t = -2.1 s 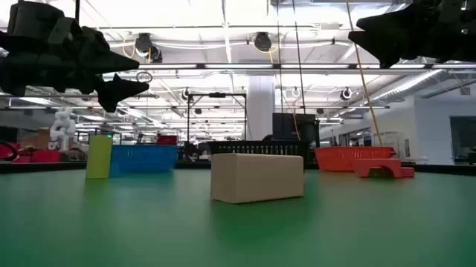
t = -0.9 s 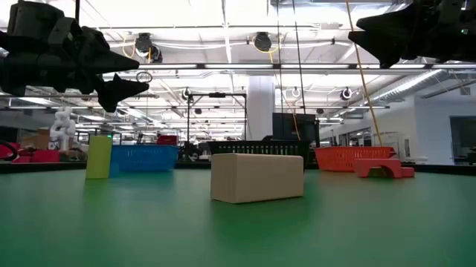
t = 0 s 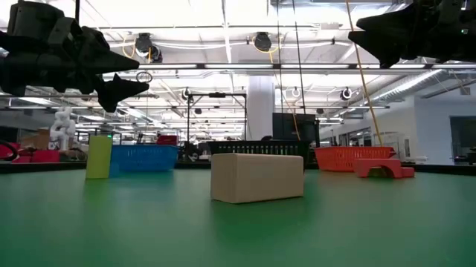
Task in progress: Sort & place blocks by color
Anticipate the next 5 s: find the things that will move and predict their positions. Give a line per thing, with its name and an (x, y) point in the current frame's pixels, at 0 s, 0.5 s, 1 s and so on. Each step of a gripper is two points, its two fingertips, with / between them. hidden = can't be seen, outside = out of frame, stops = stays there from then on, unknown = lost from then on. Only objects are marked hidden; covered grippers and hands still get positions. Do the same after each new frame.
red arch block: (379, 168) (379, 168) (379, 168) (379, 168) (379, 168) (379, 168) (379, 168) (379, 168) (378, 168) (369, 158) (341, 123)
robot's right gripper: (356, 26)/(349, 38) (356, 26)/(348, 38) (355, 28)/(348, 37) outside/(354, 17) outside/(351, 3) (331, 37)/(336, 48) (365, 108)/(362, 116) (377, 149)/(369, 147) (375, 171)/(371, 166) (375, 166)/(375, 165) (333, 118)/(337, 119)

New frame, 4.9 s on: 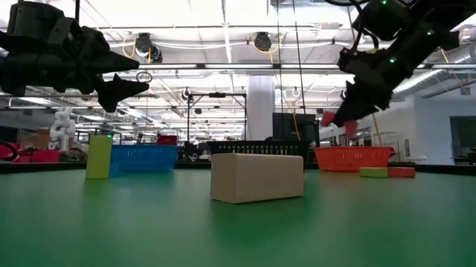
red arch block: (339, 124) (350, 122) hidden hidden hidden hidden hidden hidden hidden hidden hidden
long green rectangular block: (99, 156) (99, 156) (99, 156) (99, 156) (99, 156) (99, 156) (99, 156) (109, 157) (112, 157) stops
robot's left gripper: (149, 86)/(139, 66) (149, 86)/(139, 66) (149, 86)/(139, 66) (149, 86)/(139, 66) (152, 42)/(142, 18) (174, 58)/(170, 28) (123, 104)/(130, 80) (105, 143)/(121, 132) (117, 135)/(131, 122) (117, 134)/(128, 126) (111, 161)/(123, 161)
robot's right gripper: (333, 122)/(337, 124) (344, 124)/(351, 124) (342, 126)/(356, 124) (314, 78)/(321, 89) (309, 55)/(312, 71) (308, 51)/(311, 68) (310, 56)/(312, 72) (318, 83)/(321, 96) (312, 65)/(314, 80) stops

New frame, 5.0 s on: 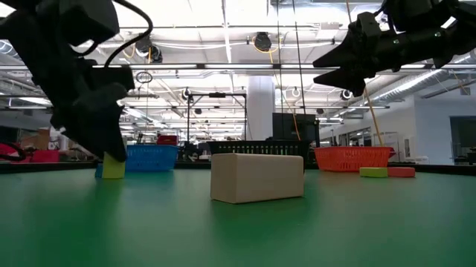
long green rectangular block: (115, 157) (125, 154) (186, 104) (214, 91) (241, 105) (245, 119) hidden hidden hidden hidden hidden
robot's left gripper: (111, 161)/(123, 161) (129, 156)/(136, 153) (201, 93)/(207, 87) (213, 92)/(219, 86) (245, 103)/(252, 99) (243, 120)/(254, 116) (250, 113)/(266, 102) (240, 93)/(250, 85) (125, 136)/(141, 134) (105, 165)/(132, 166) (104, 176)/(120, 177)

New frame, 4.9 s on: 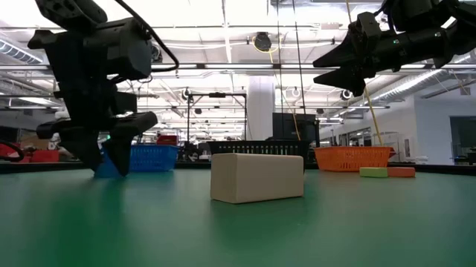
blue triangular block: (108, 170) (113, 168) (79, 171) (66, 172) (59, 171) (74, 163) (89, 155) (147, 120) (153, 128) hidden hidden
robot's left gripper: (101, 176)/(121, 177) (119, 173)/(121, 173) (112, 164)/(129, 161) (78, 166)/(110, 163) (76, 159)/(75, 169) (71, 166)/(55, 176) (80, 165)/(78, 168) (147, 119)/(154, 121) (150, 127)/(163, 130) (180, 118)/(190, 116) (158, 86)/(174, 64)

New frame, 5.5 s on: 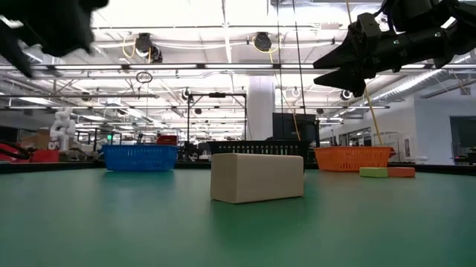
robot's left gripper: (25, 71)/(79, 51) outside outside/(20, 158) (16, 173)/(38, 172) (45, 170)/(65, 165) outside outside outside outside outside (43, 152)/(44, 152)

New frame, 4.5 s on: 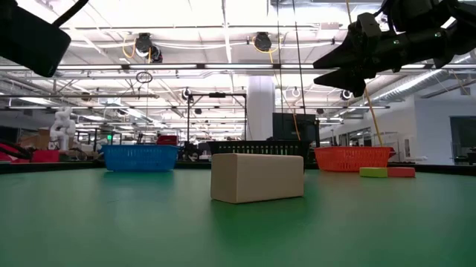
green arch block: hidden (21, 164) (214, 88) (251, 88) (255, 108) (259, 129) hidden hidden hidden hidden hidden
flat red block: (401, 172) (401, 172) (401, 172) (401, 172) (401, 172) (401, 172) (401, 172) (401, 172) (401, 172) (399, 172) (385, 152)
robot's left gripper: outside (43, 152)/(44, 152) (225, 77)/(226, 76) (258, 81)/(260, 81) (268, 117)/(270, 116) (265, 121)/(268, 120) (266, 116)/(278, 109) (281, 42)/(293, 28) (280, 28)/(293, 12) (280, 30)/(293, 13) (278, 35)/(291, 19)
robot's right gripper: (313, 67)/(314, 82) (313, 67)/(314, 82) (313, 67)/(314, 82) (313, 67)/(314, 82) (312, 65)/(314, 81) (317, 69)/(318, 86) (340, 116)/(347, 123) (378, 152)/(389, 155) (388, 166)/(400, 167) (398, 183)/(407, 180) (376, 154)/(378, 155)

